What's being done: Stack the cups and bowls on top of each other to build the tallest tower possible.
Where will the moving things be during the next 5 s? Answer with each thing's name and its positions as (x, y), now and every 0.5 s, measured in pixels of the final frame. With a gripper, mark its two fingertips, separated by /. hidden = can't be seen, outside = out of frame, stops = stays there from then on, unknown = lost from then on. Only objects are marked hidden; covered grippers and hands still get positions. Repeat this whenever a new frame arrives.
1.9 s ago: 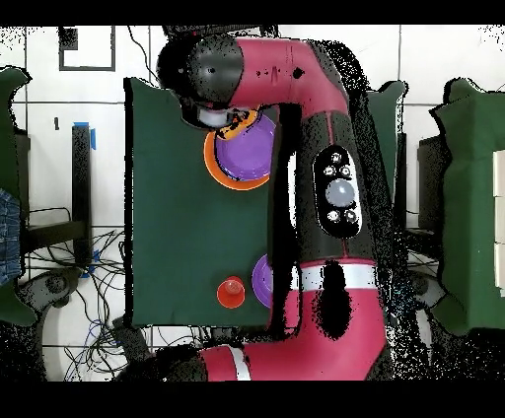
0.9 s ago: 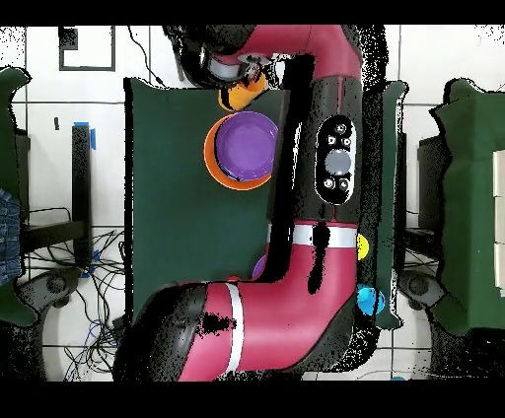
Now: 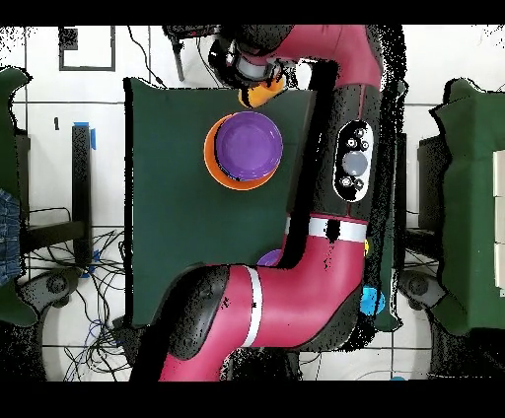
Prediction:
orange cup: (263, 88) (263, 92) (257, 92) (257, 90) (258, 90) (258, 92) (259, 95) (262, 95) (263, 95) (260, 104) (255, 101)
gripper: (249, 74)/(249, 74) (250, 79)/(250, 79) (244, 80)/(244, 80) (244, 77)/(244, 77) (245, 76)/(245, 76) (244, 79)/(244, 79) (245, 82)/(245, 82) (249, 81)/(249, 81) (249, 83)/(249, 83) (247, 92)/(247, 92) (241, 90)/(241, 90)

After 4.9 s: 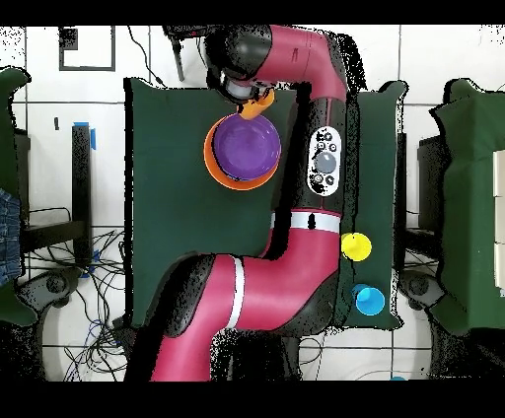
orange cup: (256, 103) (253, 92) (252, 98) (244, 118) (244, 126) (248, 132) (250, 133) (252, 131) (253, 123) (255, 118) (257, 118)
gripper: (243, 90)/(243, 90) (240, 79)/(240, 79) (241, 78)/(241, 78) (229, 102)/(229, 102) (230, 114)/(230, 114) (234, 121)/(234, 121) (237, 122)/(237, 122) (239, 119)/(239, 119) (240, 110)/(240, 110) (240, 105)/(240, 105) (242, 104)/(242, 104)

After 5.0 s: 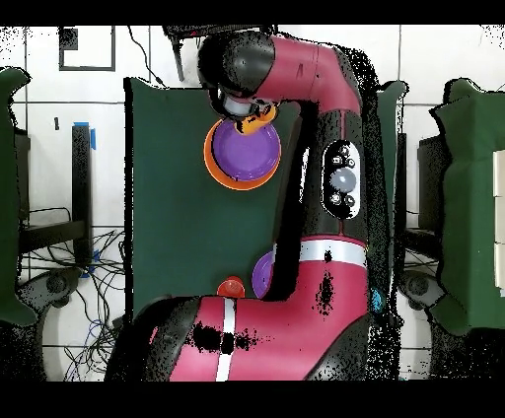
orange cup: (257, 118) (258, 124) (258, 128) (260, 132) (261, 132) (254, 130) (248, 129) (244, 129) (245, 129) (245, 128) (245, 124)
gripper: (242, 104)/(242, 104) (244, 110)/(244, 110) (245, 115)/(245, 115) (247, 119)/(247, 119) (249, 120)/(249, 120) (243, 116)/(243, 116) (234, 116)/(234, 116) (230, 117)/(230, 117) (230, 117)/(230, 117) (230, 119)/(230, 119) (233, 110)/(233, 110)

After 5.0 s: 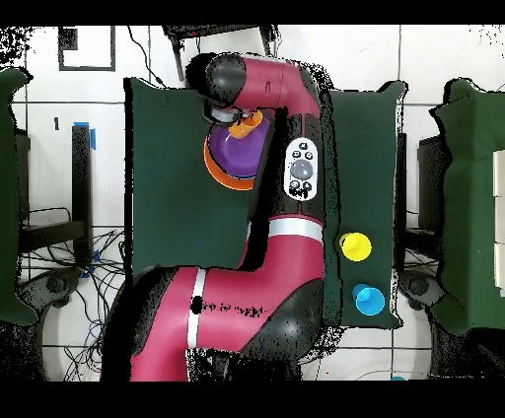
orange cup: (245, 124) (245, 116) (245, 112) (245, 116) (245, 125) (246, 129) (247, 131) (256, 143) (266, 147) (263, 148) (255, 148)
purple bowl: (242, 143) (241, 133) (240, 129) (243, 141) stops
dark blue bowl: (242, 146) (241, 140) (240, 136) (243, 144) stops
gripper: (233, 110)/(233, 110) (233, 104)/(233, 104) (233, 99)/(233, 99) (232, 104)/(232, 104) (231, 115)/(231, 115) (232, 115)/(232, 115) (234, 119)/(234, 119) (244, 131)/(244, 131) (254, 134)/(254, 134) (252, 135)/(252, 135) (243, 136)/(243, 136)

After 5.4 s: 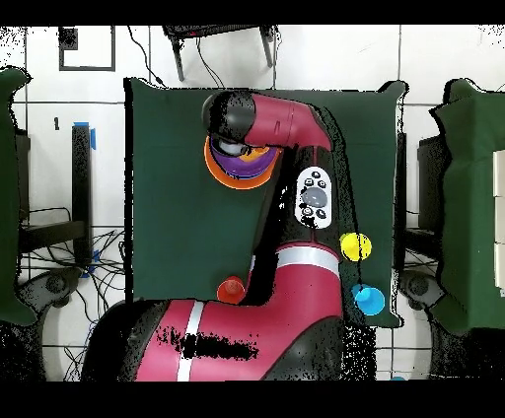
gripper: (242, 135)/(242, 135) (243, 131)/(243, 131) (243, 130)/(243, 130) (243, 129)/(243, 129) (233, 129)/(248, 134) (232, 133)/(247, 137) (232, 131)/(247, 136) (232, 122)/(247, 127) (230, 113)/(247, 119) (231, 108)/(248, 113) (235, 108)/(252, 114)

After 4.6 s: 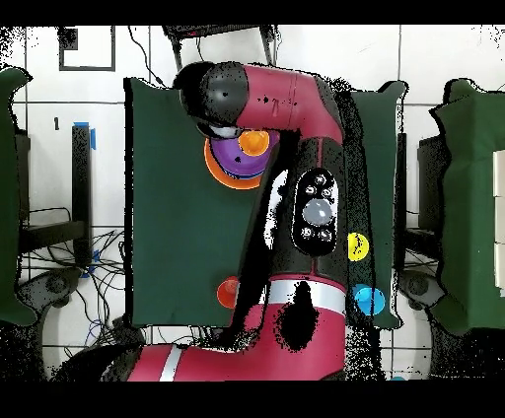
gripper: (231, 107)/(249, 113) (236, 109)/(253, 115) (241, 111)/(259, 117) (242, 111)/(259, 117) (240, 112)/(258, 118) (240, 112)/(258, 118) (240, 116)/(257, 122) (240, 119)/(257, 125) (241, 118)/(258, 124) (239, 118)/(256, 123) (232, 119)/(249, 124)

